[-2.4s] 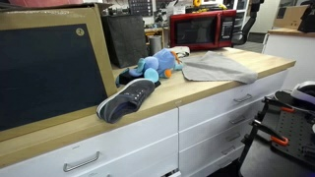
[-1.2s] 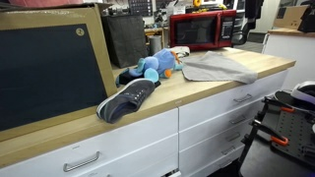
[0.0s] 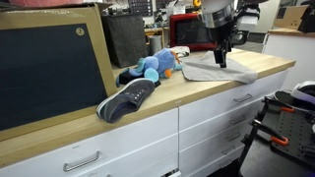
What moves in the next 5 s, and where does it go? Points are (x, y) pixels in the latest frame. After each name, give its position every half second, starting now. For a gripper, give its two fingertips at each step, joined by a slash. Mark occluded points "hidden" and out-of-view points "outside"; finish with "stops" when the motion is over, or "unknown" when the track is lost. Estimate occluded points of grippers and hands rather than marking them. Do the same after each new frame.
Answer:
gripper: (228, 53)/(223, 67) (212, 60)/(208, 74) (210, 60)/(206, 74) (203, 69)/(197, 81) (199, 74)/(192, 83) (193, 76)/(185, 84) (190, 76)/(185, 81) (190, 77)/(190, 77) (193, 71)/(193, 72) (193, 67)/(193, 67) (197, 63)/(197, 63)

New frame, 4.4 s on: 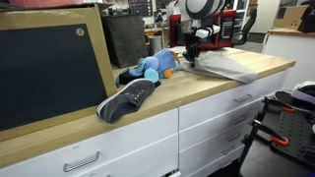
gripper: (193, 67)/(193, 67) (195, 64)/(195, 64) (202, 60)/(202, 60) (200, 58)/(200, 58) (202, 58)/(201, 59) (206, 56)/(206, 56) (208, 52)/(208, 52) (210, 51)/(210, 51) (217, 51)/(216, 51) (218, 50)/(214, 52) (222, 44)/(214, 50)

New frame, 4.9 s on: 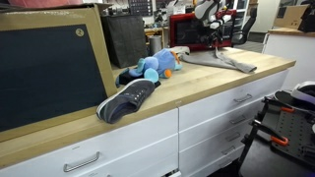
grey cloth: (218, 61) (218, 61) (218, 61) (218, 61) (218, 61) (218, 61) (220, 61) (223, 61) (225, 61) stops
gripper: (221, 44)/(213, 50) (227, 41)/(221, 49) (228, 33)/(224, 43) (220, 36)/(215, 45) (214, 44)/(208, 51) (215, 54)/(210, 61) (223, 54)/(219, 62) (230, 55)/(227, 63) (235, 56)/(232, 63) (233, 55)/(229, 62) (215, 57)/(207, 61)

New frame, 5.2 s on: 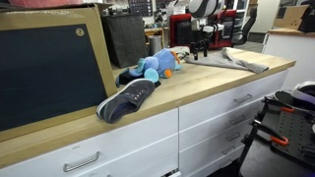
grey cloth: (226, 61) (226, 61) (226, 61) (226, 61) (226, 61) (221, 61) (218, 62) (214, 62) (214, 63) (216, 63) (217, 63)
gripper: (205, 57)/(197, 60) (190, 57)/(180, 60) (192, 57)/(183, 62) (194, 57)/(186, 62) (191, 59)/(189, 61) (186, 58)/(185, 59) (178, 57)/(177, 57) (179, 54)/(178, 54) (193, 53)/(192, 54) (200, 53)/(199, 54) (205, 53)/(204, 53)

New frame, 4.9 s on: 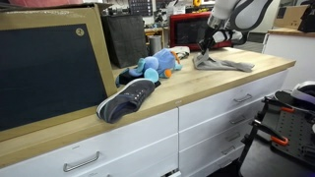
grey cloth: (217, 63) (218, 63) (219, 63) (220, 63) (222, 62) (225, 63) (226, 63) stops
gripper: (203, 53)/(203, 54) (209, 52)/(208, 53) (215, 52)/(214, 53) (218, 48)/(218, 48) (226, 47)/(225, 47) (231, 51)/(231, 51) (235, 53)/(234, 54) (234, 51)/(228, 55) (222, 53)/(211, 57) (207, 63)/(196, 69) (205, 57)/(194, 63)

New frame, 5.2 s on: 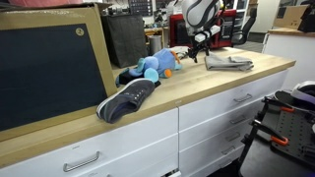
grey cloth: (228, 63) (228, 63) (228, 63) (224, 63) (219, 62) (213, 62) stops
gripper: (207, 56)/(196, 62) (211, 57)/(200, 63) (210, 57)/(201, 62) (204, 57)/(201, 59) (191, 57)/(191, 57) (185, 58)/(185, 58) (186, 61)/(185, 62) (186, 55)/(178, 59) (189, 57)/(177, 63) (194, 59)/(182, 64) (191, 62)/(184, 64)

